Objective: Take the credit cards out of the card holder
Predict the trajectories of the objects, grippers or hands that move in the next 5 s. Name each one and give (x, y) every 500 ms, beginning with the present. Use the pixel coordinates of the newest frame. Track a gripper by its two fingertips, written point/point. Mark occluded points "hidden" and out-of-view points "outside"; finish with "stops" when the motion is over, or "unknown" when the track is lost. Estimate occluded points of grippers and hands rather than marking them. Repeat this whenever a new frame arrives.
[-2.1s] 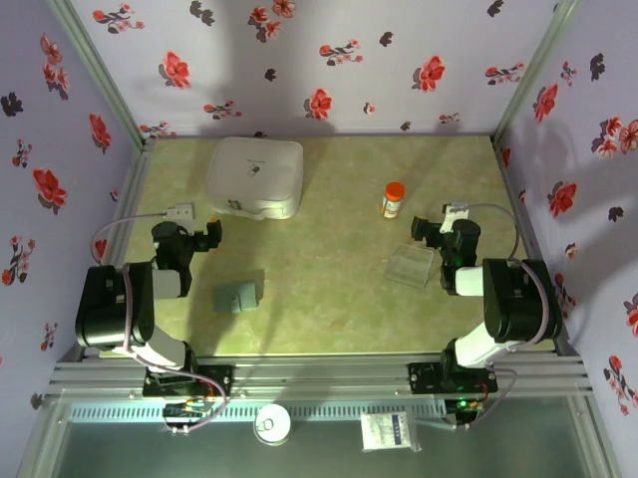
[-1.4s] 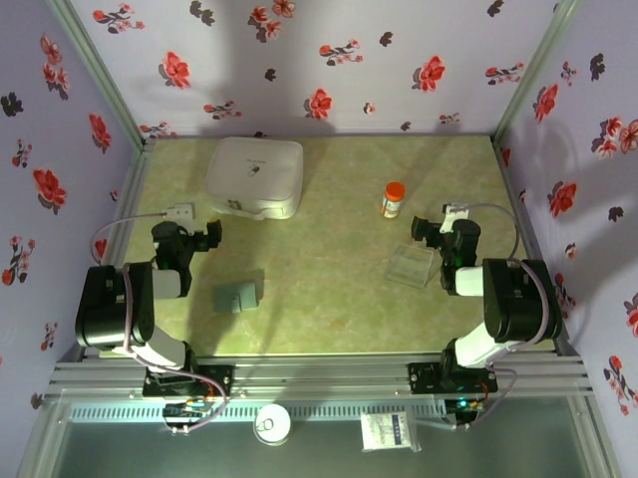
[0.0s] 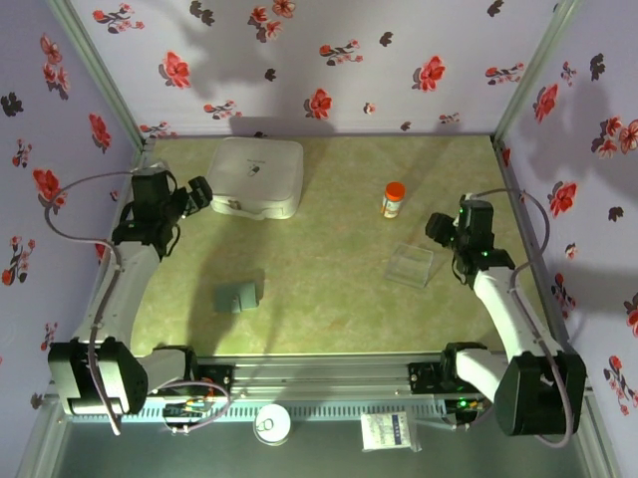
clear plastic tray: (410, 265) (410, 265) (409, 265) (389, 253) (365, 237) (334, 213) (337, 217) stops
robot's left gripper: (165, 202)/(198, 185) (163, 209)/(198, 195) (157, 217)/(191, 202) (158, 218)/(191, 202) (158, 217)/(191, 201) (162, 217)/(194, 200) (162, 217)/(194, 200) (169, 218)/(199, 200) (216, 253)/(242, 237) (226, 281)/(253, 267) (232, 300)/(262, 288)
robot's right gripper: (434, 220)/(454, 228) (426, 258)/(435, 263) (420, 269)/(427, 272) (415, 266)/(416, 266) (376, 237)/(377, 237) (347, 215)/(348, 215) (350, 218)/(352, 218) (348, 217)/(356, 217) (340, 214)/(353, 214) (339, 222)/(353, 223) (336, 230)/(351, 230)

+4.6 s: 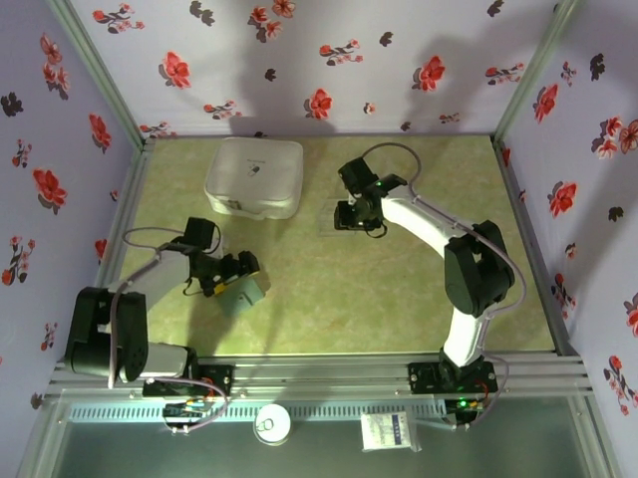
green card holder: (240, 297) (247, 298) (253, 299) (259, 300) (280, 286) (303, 271) (311, 268) stops
robot's left gripper: (226, 284)/(255, 270) (233, 302)/(263, 291) (240, 299)/(270, 294) (245, 298)/(273, 297) (262, 277)/(288, 276) (290, 266)/(316, 265) (297, 268)/(320, 266) (286, 259)/(306, 255) (272, 252)/(282, 249) (273, 250)/(274, 249) (277, 247)/(277, 247)
robot's right gripper: (338, 224)/(352, 224) (336, 230)/(351, 231) (337, 232)/(351, 233) (339, 238)/(354, 238) (351, 237)/(366, 238) (359, 242)/(374, 243) (356, 243)/(371, 244) (332, 246)/(345, 246) (309, 255)/(321, 255) (304, 266)/(315, 265) (306, 266)/(316, 266)

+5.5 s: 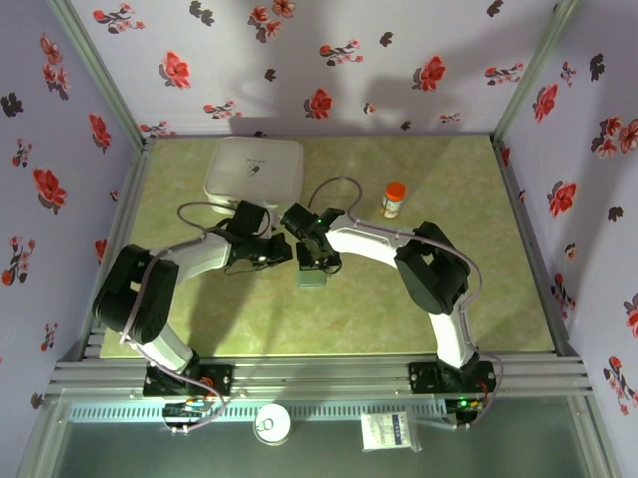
green card holder: (312, 268) (312, 268) (312, 268) (311, 268) (311, 267) (314, 266) (322, 265) (325, 264) (305, 269) (310, 269) (314, 268)
robot's left gripper: (291, 256)/(291, 256) (300, 264)/(300, 264) (298, 264)/(298, 264) (299, 263)/(301, 263) (299, 263)/(302, 262) (298, 259)/(300, 258) (288, 243)/(294, 240) (278, 240)/(286, 237) (277, 244)/(284, 242) (288, 260)/(288, 260) (287, 264)/(287, 264)
robot's right gripper: (310, 266)/(313, 266) (312, 264)/(313, 264) (329, 264)/(330, 263) (332, 264)/(339, 264) (322, 264)/(328, 264) (325, 264)/(329, 265) (338, 259)/(339, 259) (335, 252)/(336, 252) (310, 248)/(311, 248) (338, 256)/(339, 256) (346, 261)/(347, 261)

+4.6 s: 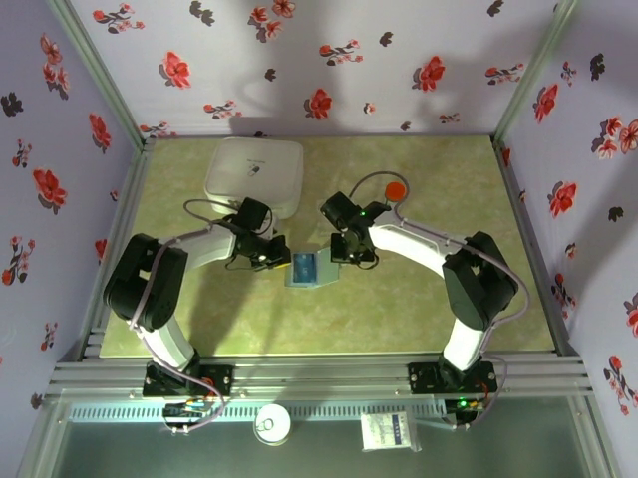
robot's right gripper: (342, 258)/(343, 259) (346, 261)/(347, 261) (345, 262)/(346, 262) (349, 264)/(352, 264) (353, 266)/(365, 265) (352, 260)/(366, 260) (322, 247)/(336, 247) (307, 256)/(316, 258) (306, 259)/(312, 260) stops

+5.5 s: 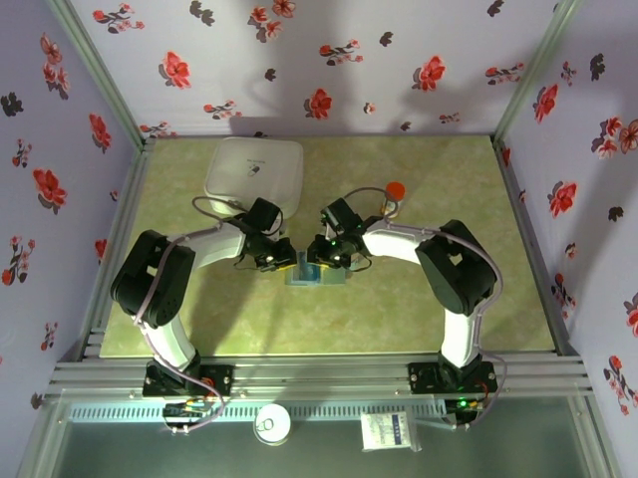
blue credit card: (310, 267) (312, 267) (313, 267) (314, 267) (318, 264) (322, 260) (327, 256) (336, 235) (338, 215) (337, 217) (337, 224)
robot's left gripper: (290, 264)/(294, 262) (289, 263)/(292, 262) (302, 263)/(302, 263) (301, 266)/(301, 266) (301, 266)/(301, 266) (301, 265)/(301, 265) (300, 263)/(300, 263) (285, 256)/(287, 255) (274, 259)/(278, 257) stops
robot's right gripper: (308, 260)/(315, 262) (312, 258)/(320, 260) (316, 261)/(322, 263) (316, 263)/(321, 265) (317, 263)/(319, 264) (319, 260)/(319, 260) (329, 252)/(330, 252) (341, 233)/(341, 233) (337, 204)/(338, 203) (332, 214)/(332, 214) (334, 224)/(334, 221)

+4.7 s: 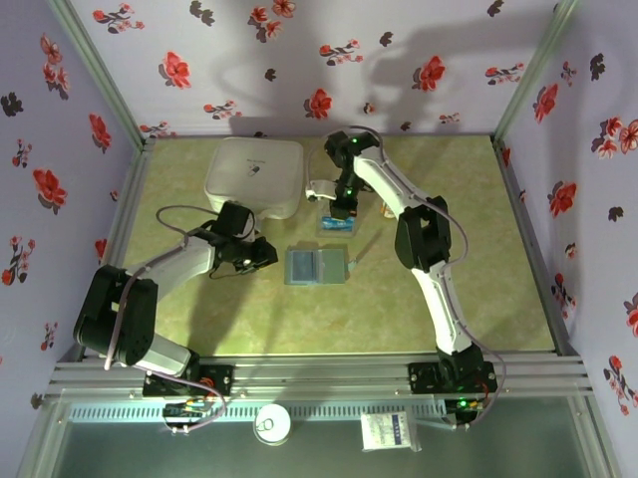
robot's left gripper: (271, 261)/(275, 259) (269, 262)/(273, 260) (270, 263)/(275, 261) (287, 262)/(290, 261) (286, 261)/(286, 261) (286, 266)/(286, 266) (286, 266)/(286, 266) (286, 266)/(286, 266) (282, 265)/(282, 265) (292, 255)/(295, 253) (300, 259)/(305, 257)
robot's right gripper: (333, 219)/(333, 218) (333, 223)/(334, 218) (336, 204)/(338, 200) (325, 225)/(330, 224) (310, 248)/(317, 249) (300, 255)/(307, 257) (299, 261)/(305, 263) (303, 262)/(310, 264) stops

